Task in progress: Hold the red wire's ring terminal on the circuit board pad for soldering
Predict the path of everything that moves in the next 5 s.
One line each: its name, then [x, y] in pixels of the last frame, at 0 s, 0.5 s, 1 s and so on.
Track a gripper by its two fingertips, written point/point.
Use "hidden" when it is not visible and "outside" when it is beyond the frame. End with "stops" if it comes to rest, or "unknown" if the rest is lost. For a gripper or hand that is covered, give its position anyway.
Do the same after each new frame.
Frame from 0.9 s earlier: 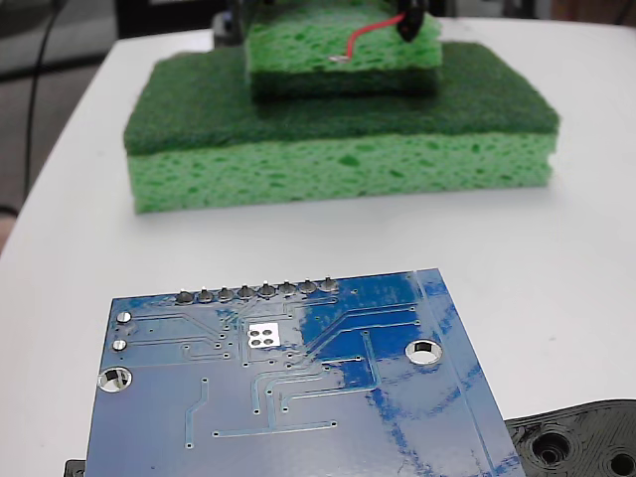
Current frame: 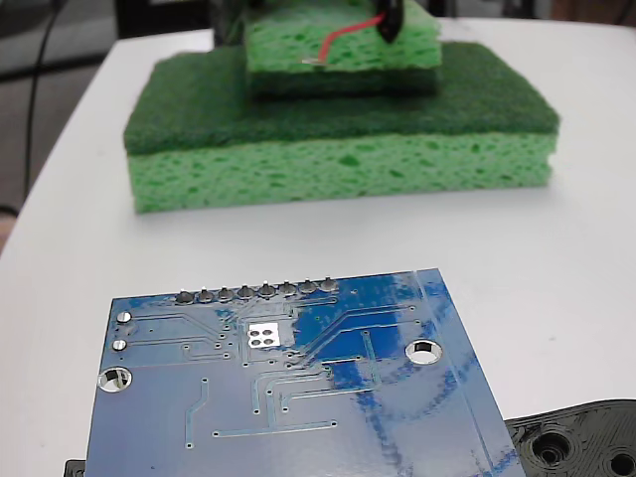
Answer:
red wire with ring terminal: [336, 35] hidden hidden [331, 34] [336, 84] [341, 134] [277, 200] [258, 221] [246, 231] [243, 242] [244, 249]
black robot gripper: [223, 42]/[389, 40] outside outside [126, 72]/[373, 0] [120, 138]/[374, 24] [114, 205]/[376, 48] [70, 251]/[332, 104] [63, 265]/[315, 128] [54, 273]/[305, 138] [53, 282]/[303, 147] [54, 290]/[303, 154]

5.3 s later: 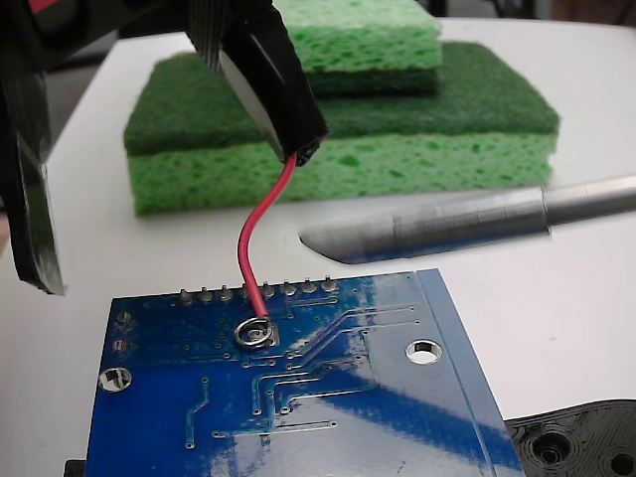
red wire with ring terminal: [244, 252] [243, 253] [241, 254] [241, 254] [241, 255] [283, 177] [324, 99] [366, 38] [402, 41] hidden [340, 13]
metal soldering iron: [477, 219] [467, 258] [457, 297] [460, 299] hidden hidden hidden hidden hidden hidden hidden
black robot gripper: [56, 293]/[303, 157] [56, 296]/[303, 160] [56, 298]/[302, 162] [56, 298]/[302, 162] [56, 298]/[302, 162] [112, 209]/[342, 113] [169, 120]/[382, 63] [226, 49]/[421, 26] [270, 48]/[449, 37] outside [236, 19]/[394, 22]

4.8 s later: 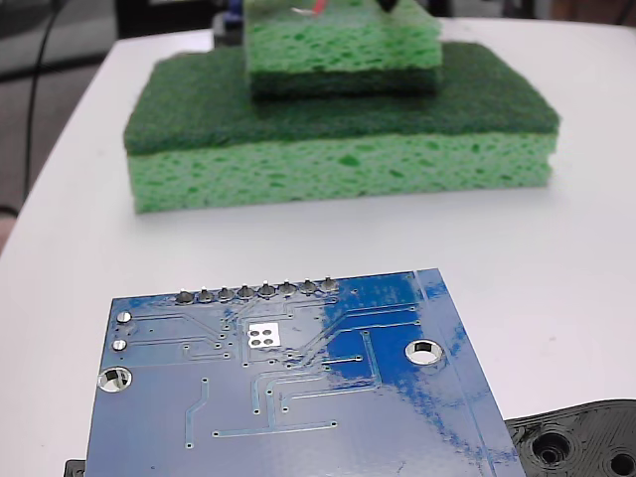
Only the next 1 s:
red wire with ring terminal: [330, 0] [356, 32] [351, 32]
black robot gripper: [235, 5]/[388, 10] [238, 40]/[404, 41] [233, 41]/[401, 41]

